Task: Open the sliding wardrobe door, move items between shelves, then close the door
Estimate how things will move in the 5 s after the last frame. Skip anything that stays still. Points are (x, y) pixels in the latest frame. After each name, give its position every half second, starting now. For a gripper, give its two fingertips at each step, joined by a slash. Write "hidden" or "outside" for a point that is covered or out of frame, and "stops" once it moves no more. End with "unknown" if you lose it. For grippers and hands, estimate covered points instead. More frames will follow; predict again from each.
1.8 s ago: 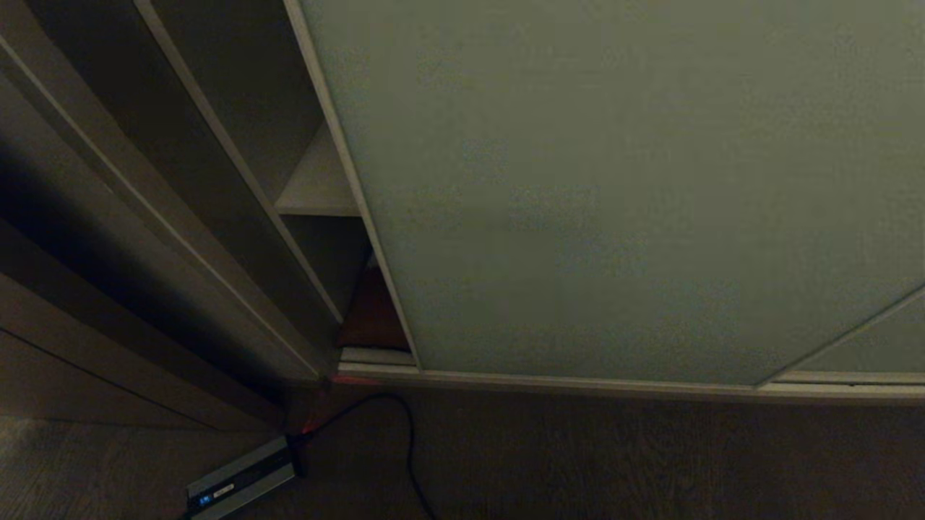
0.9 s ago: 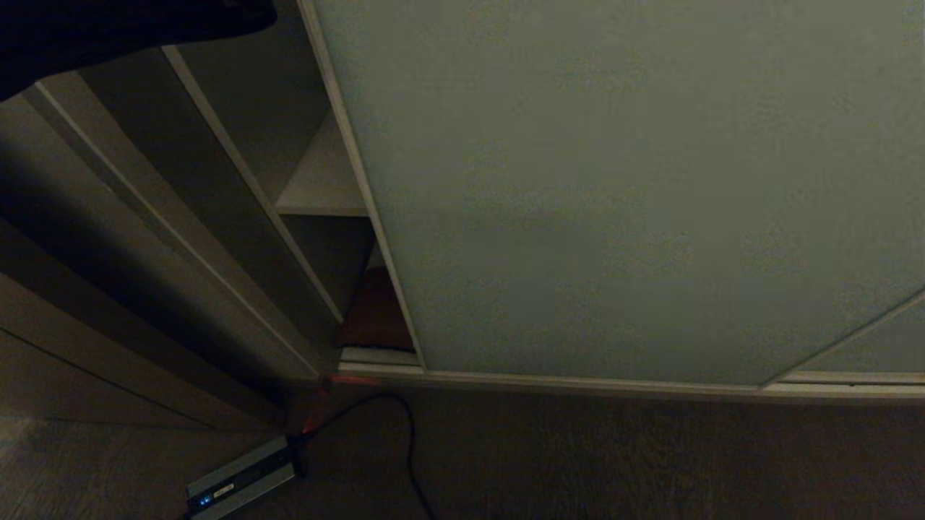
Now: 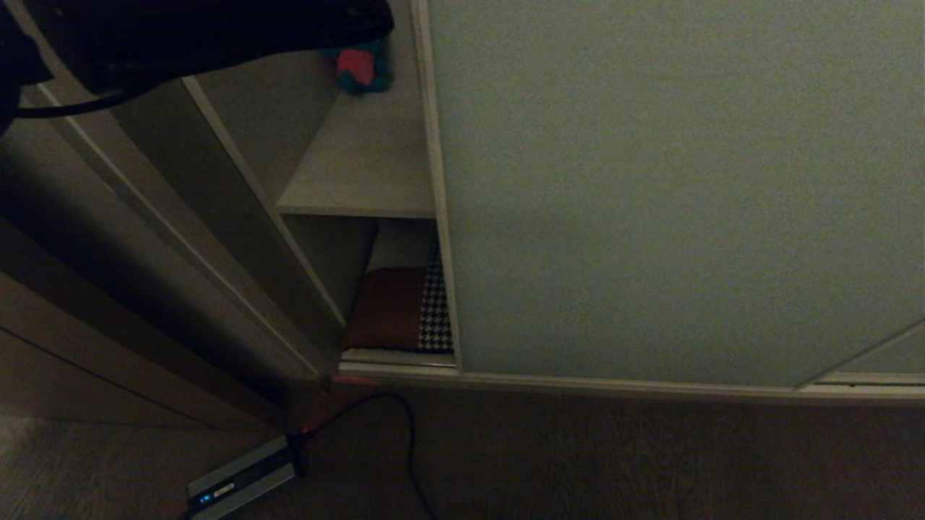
pale green sliding wardrobe door: (671, 186) (717, 198) (760, 209) (791, 228) (814, 253) (825, 274) (831, 292) (836, 300) stops
robot's left gripper: outside outside outside outside (98, 171)/(100, 171) outside (17, 509)/(19, 509) outside outside stops

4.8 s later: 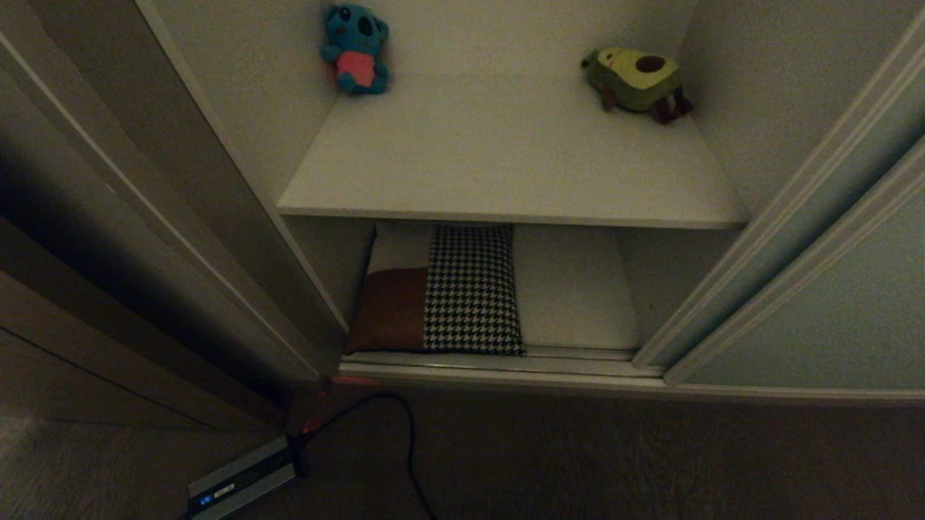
pale green sliding wardrobe door: (838, 303) (838, 303) (838, 303) (838, 303) (841, 305) (843, 306) (846, 301) (850, 295) (854, 288) (856, 276) (857, 270)
houndstooth patchwork cushion: (437, 287) (437, 287) (437, 287) (436, 286) (435, 264) (433, 243) (430, 218) (425, 188) (419, 155) (411, 120) (406, 103)

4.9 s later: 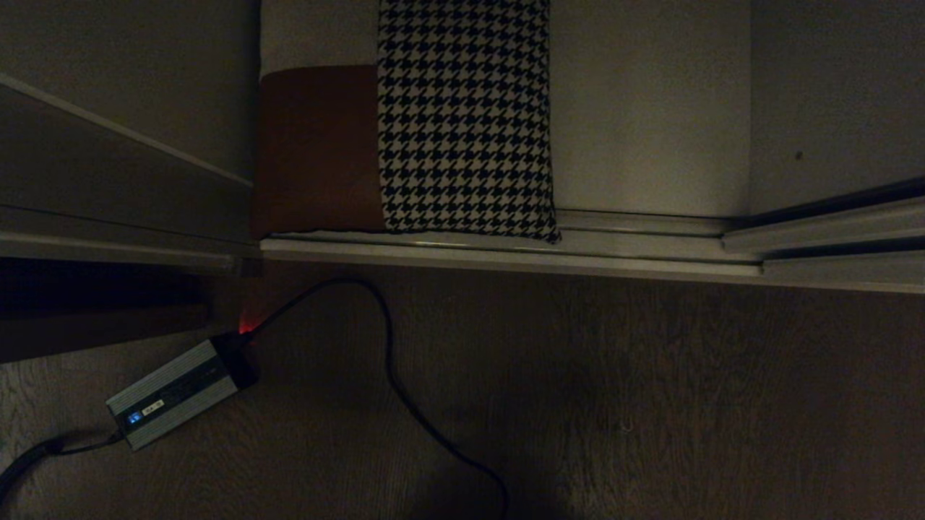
robot's left gripper: outside outside outside (94, 477)/(96, 477) (219, 389)/(220, 389) (318, 332)/(319, 332) (364, 305)/(365, 304) (368, 282)/(370, 282) (359, 259)/(402, 246) (350, 230)/(407, 204) (371, 199)/(433, 178)

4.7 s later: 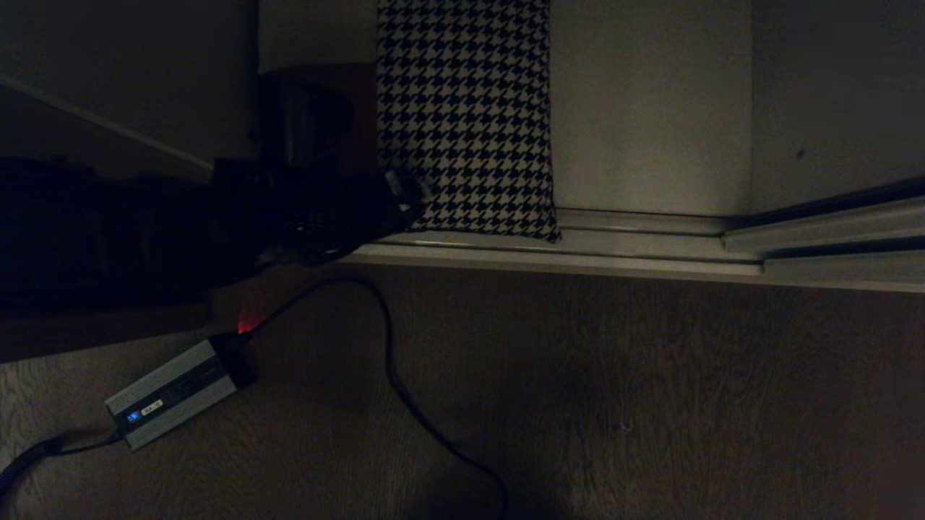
houndstooth patchwork cushion: (406, 103) (410, 96) (413, 97) (415, 98) (420, 88) (425, 71) (425, 68) (429, 52) (424, 51) (428, 70) (433, 92)
robot's left gripper: (361, 212)/(421, 186) (378, 202)/(441, 185) (389, 203)/(451, 190) (403, 201)/(445, 193) (414, 192)/(443, 187) (433, 177)/(436, 177) (430, 174)/(433, 173) (427, 149)/(430, 148) (409, 138)/(412, 137) (382, 135)/(386, 134) (391, 147)/(394, 146)

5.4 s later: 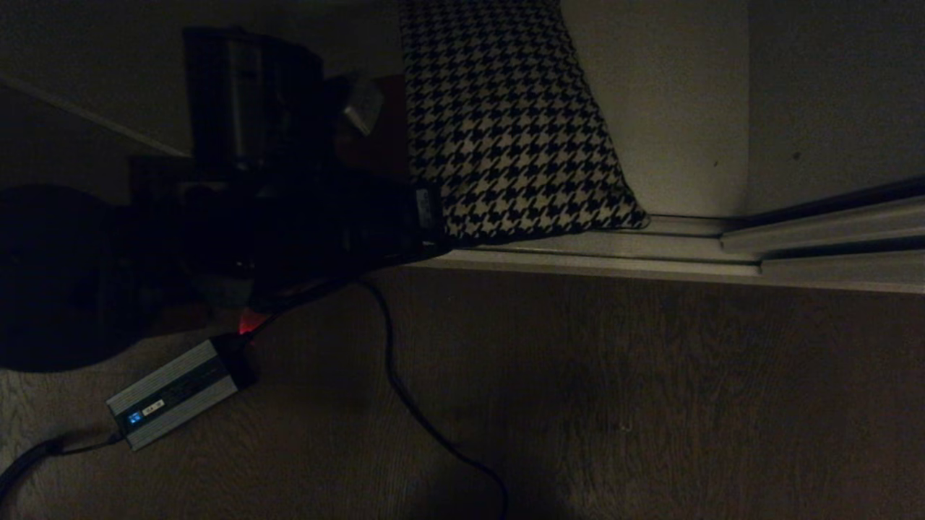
pale green sliding wardrobe door: (857, 270) (857, 270) (857, 270) (857, 270) (855, 273) (854, 287) (850, 295) (847, 301) (844, 304) stops
houndstooth patchwork cushion: (437, 110) (447, 142) (438, 156) (427, 168) (422, 178) (434, 213) (439, 287) (421, 352) (395, 397) (385, 441) (387, 446)
robot's left gripper: (429, 200)/(433, 199) (450, 242)/(454, 242) (426, 240)/(430, 240) (404, 250)/(407, 250) (400, 248)/(404, 249) (399, 244)/(403, 245) (397, 263)/(401, 264) (404, 285)/(407, 286) (401, 256)/(403, 256) (400, 264)/(402, 264) (389, 298)/(391, 299)

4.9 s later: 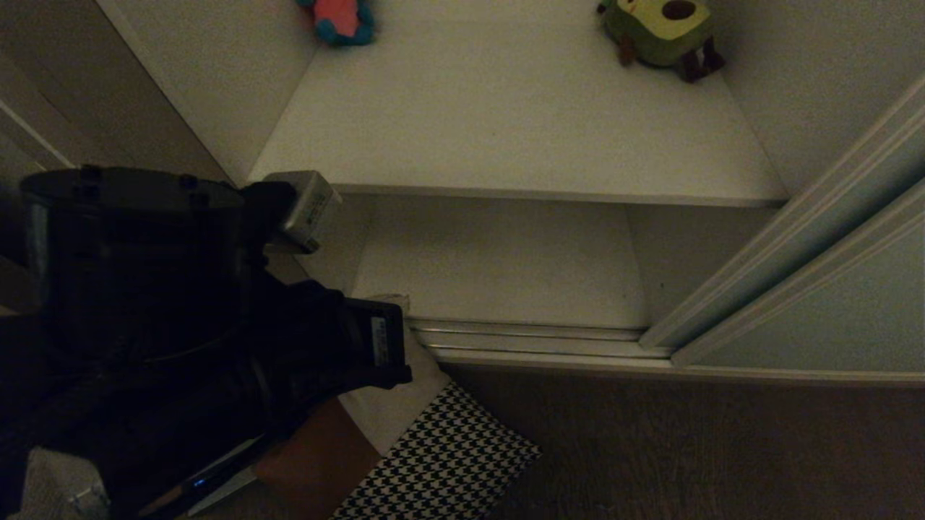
pale green sliding wardrobe door: (841, 306) (841, 306) (843, 306) (847, 300) (850, 292) (853, 285) (855, 278) stops
houndstooth patchwork cushion: (387, 446) (385, 444) (383, 433) (382, 418) (381, 406) (380, 393) (379, 384) stops
robot's left gripper: (392, 293)/(393, 293) (377, 319)/(378, 319) (364, 369)/(365, 369) (352, 384)/(353, 385) (357, 388)/(358, 388) (363, 373)/(364, 373) (376, 349)/(377, 349) (382, 312)/(390, 313) (363, 298)/(406, 303) (363, 298)/(415, 305) (343, 279)/(404, 298)

